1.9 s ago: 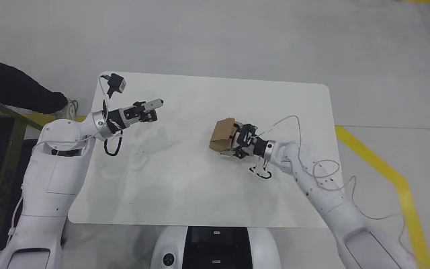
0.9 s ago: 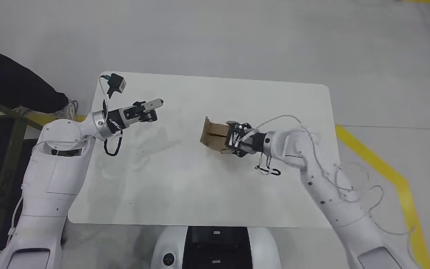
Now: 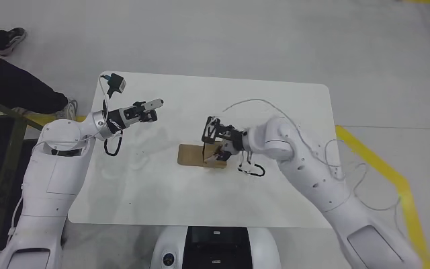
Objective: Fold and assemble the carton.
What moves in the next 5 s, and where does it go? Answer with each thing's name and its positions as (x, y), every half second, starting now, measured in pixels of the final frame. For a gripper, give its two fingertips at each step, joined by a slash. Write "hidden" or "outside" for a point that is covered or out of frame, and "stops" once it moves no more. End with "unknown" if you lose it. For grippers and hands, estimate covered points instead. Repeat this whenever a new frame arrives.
brown cardboard carton: (204, 155) (204, 155) (204, 155) (204, 155) (204, 155) (204, 155) (203, 154) (201, 151) (202, 144) (204, 140) (205, 139)
robot's left gripper: (159, 110)/(161, 102) (161, 116)/(166, 108) (169, 132)/(173, 123) (165, 131)/(169, 124) (165, 132)/(169, 126) (164, 136)/(169, 128) (164, 136)/(169, 128) (164, 136)/(169, 128) (164, 136)/(169, 128) (165, 138)/(163, 125) (173, 144)/(174, 134)
robot's right gripper: (205, 164)/(215, 127) (210, 154)/(224, 131) (212, 155)/(228, 125) (222, 168)/(229, 130) (222, 168)/(230, 130) (224, 173)/(229, 136) (219, 171)/(223, 134) (215, 163)/(217, 140) (218, 156)/(220, 133) (223, 155)/(226, 126) (222, 156)/(225, 126)

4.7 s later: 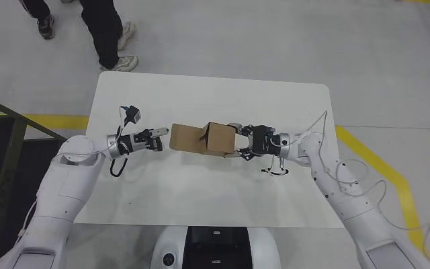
brown cardboard carton: (204, 139) (206, 139) (208, 139) (211, 139) (210, 138) (210, 139) (210, 139) (207, 139) (206, 133) (207, 128) (207, 126)
robot's left gripper: (165, 142)/(166, 129) (175, 144)/(174, 133) (183, 144)/(178, 134) (190, 141)/(190, 135) (194, 141)/(194, 135) (197, 139)/(199, 135) (200, 138)/(205, 136) (201, 136)/(202, 134) (197, 127)/(184, 124) (181, 123)/(156, 118) (186, 123)/(171, 117)
robot's right gripper: (223, 156)/(226, 126) (222, 155)/(225, 126) (219, 156)/(222, 127) (218, 156)/(221, 127) (218, 154)/(222, 126) (218, 155)/(221, 126) (219, 155)/(222, 126) (220, 154)/(223, 125) (222, 150)/(226, 121) (225, 145)/(229, 116) (225, 145)/(229, 115)

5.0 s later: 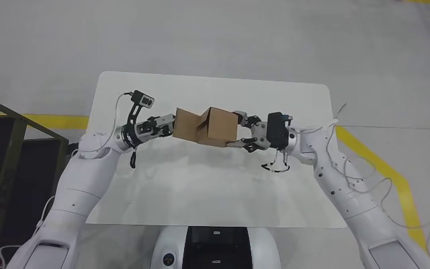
brown cardboard carton: (207, 126) (209, 128) (209, 129) (208, 129) (208, 130) (198, 137) (195, 145) stops
robot's left gripper: (186, 123)/(171, 117) (190, 122)/(183, 120) (198, 123)/(197, 124) (198, 122)/(197, 123) (190, 118)/(186, 117) (182, 121)/(180, 116) (169, 114)/(166, 107) (166, 114)/(162, 107) (164, 114)/(161, 108) (153, 118)/(146, 106) (143, 117)/(134, 106)
robot's right gripper: (225, 145)/(229, 115) (224, 145)/(228, 116) (223, 145)/(227, 116) (223, 142)/(227, 116) (224, 140)/(227, 119) (216, 149)/(220, 137) (212, 149)/(224, 115) (213, 162)/(215, 123) (212, 159)/(211, 121) (210, 158)/(212, 118) (205, 157)/(205, 118)

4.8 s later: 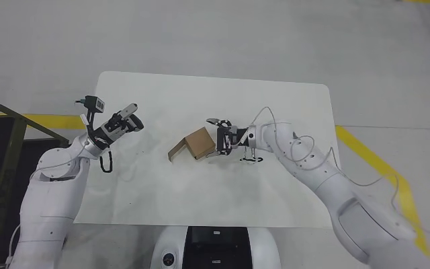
brown cardboard carton: (196, 145) (195, 149) (194, 154) (193, 155) (191, 153) (187, 147) (187, 143) (194, 151) (198, 160) (201, 166) (201, 166)
robot's right gripper: (207, 158)/(207, 119) (204, 159)/(200, 120) (209, 169)/(202, 132) (205, 169)/(202, 131) (200, 168)/(198, 141) (198, 162)/(201, 142) (194, 153)/(199, 134) (207, 159)/(212, 139) (204, 149)/(211, 114) (209, 181)/(208, 138) (210, 193)/(204, 150)

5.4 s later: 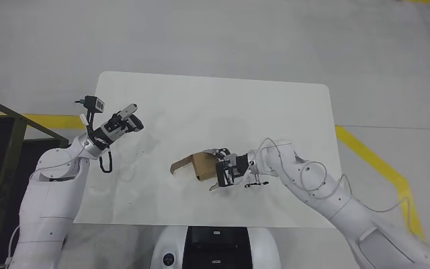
brown cardboard carton: (201, 165) (198, 162) (196, 160) (199, 162) (203, 165) (202, 169) (201, 174) (198, 162) (196, 156) stops
robot's right gripper: (211, 191)/(203, 150) (207, 181)/(201, 141) (203, 165)/(204, 126) (206, 171)/(200, 130) (214, 180)/(200, 140) (215, 189)/(203, 150) (208, 187)/(199, 146) (198, 176)/(195, 135) (202, 172)/(198, 132) (203, 171)/(195, 132) (201, 170)/(194, 135)

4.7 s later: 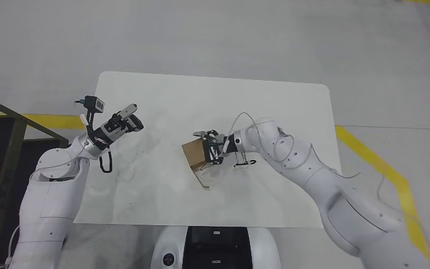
brown cardboard carton: (196, 157) (199, 157) (201, 153) (206, 156) (216, 169) (219, 174) (219, 174) (215, 170) (210, 167) (206, 162) (205, 151)
robot's right gripper: (202, 171)/(194, 132) (199, 163)/(195, 140) (202, 148)/(204, 128) (202, 154)/(206, 127) (212, 151)/(217, 120) (217, 178)/(215, 135) (234, 184)/(230, 143) (220, 179)/(222, 139) (212, 174)/(210, 135) (205, 173)/(200, 145) (200, 154)/(199, 149)

